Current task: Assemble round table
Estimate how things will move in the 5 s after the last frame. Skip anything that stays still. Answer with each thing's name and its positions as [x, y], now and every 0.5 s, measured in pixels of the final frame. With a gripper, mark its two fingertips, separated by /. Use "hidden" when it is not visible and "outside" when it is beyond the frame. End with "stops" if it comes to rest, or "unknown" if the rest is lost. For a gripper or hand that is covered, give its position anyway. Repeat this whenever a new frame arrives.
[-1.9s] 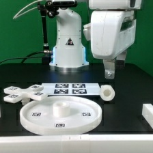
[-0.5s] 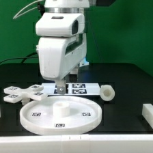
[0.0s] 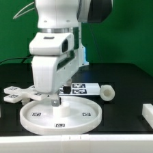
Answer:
white round tabletop: [61, 115] [61, 115] [61, 115] [61, 115] [61, 115] [83, 119] [103, 122] [106, 122] stops
gripper: [57, 102]/[65, 93] [58, 110]/[66, 99] [54, 114]/[63, 103] [56, 113]/[61, 105] [56, 113]/[62, 105] [79, 119]/[83, 111] [97, 121]/[100, 113] [100, 121]/[104, 112] [96, 121]/[102, 108] [90, 97]/[101, 88] [89, 96]/[103, 88]

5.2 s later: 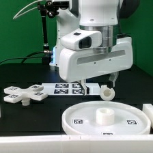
white cylindrical table leg: [107, 92] [107, 92] [107, 92] [107, 92] [107, 92] [107, 92] [107, 92] [107, 91] [109, 83] [110, 75] [111, 73]
gripper: [87, 95]/[106, 88] [91, 92]/[114, 89] [93, 92]/[117, 91] [94, 92]/[118, 91] [95, 90]/[118, 90] [96, 90]/[119, 89] [96, 91]/[118, 91] [96, 94]/[119, 93] [101, 94]/[115, 93] [100, 85]/[114, 82] [104, 75]/[119, 72]

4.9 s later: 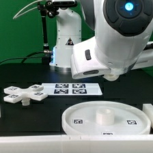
white cylindrical table leg: [111, 73] [112, 73] [112, 71] [107, 75] [101, 84] [106, 87] [106, 89] [105, 88] [107, 91] [107, 94] [108, 96]
gripper: [103, 74]/[119, 71] [105, 74]/[121, 69] [103, 68]/[120, 64] [98, 67]/[115, 63] [91, 72]/[109, 69] [99, 76]/[116, 73] [96, 76]/[114, 74] [96, 75]/[114, 72] [97, 79]/[114, 77] [98, 82]/[115, 80] [99, 84]/[116, 82]

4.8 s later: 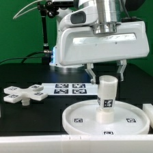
gripper: [98, 83]/[115, 81] [99, 85]/[117, 83] [94, 83]/[122, 80] [85, 72]/[115, 68] [85, 74]/[115, 70] [93, 80]/[121, 73] [92, 82]/[119, 74] [92, 88]/[119, 80] [91, 91]/[118, 83] [97, 91]/[114, 86] [97, 89]/[115, 86]

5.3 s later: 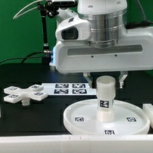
white cylindrical table leg: [106, 96] [107, 95] [108, 96] [108, 96] [107, 96] [107, 96] [108, 96] [110, 96] stops
gripper: [96, 87]/[115, 87] [98, 84]/[115, 88] [103, 83]/[116, 89] [108, 83]/[113, 90] [112, 83]/[110, 90] [110, 81]/[116, 92] [102, 82]/[122, 89] [95, 83]/[124, 84] [96, 85]/[126, 81] [104, 87]/[128, 78] [110, 89]/[124, 79]

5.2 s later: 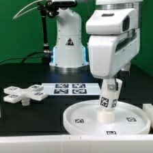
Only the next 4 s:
white cylindrical table leg: [110, 96] [110, 96] [110, 96] [109, 97] [108, 97] [105, 97] stops
gripper: [114, 90]/[123, 79] [114, 92]/[115, 81] [117, 94]/[108, 83] [115, 95]/[108, 84] [112, 93]/[108, 86] [103, 93]/[107, 85] [100, 92]/[110, 86] [98, 91]/[113, 87] [97, 90]/[115, 88]

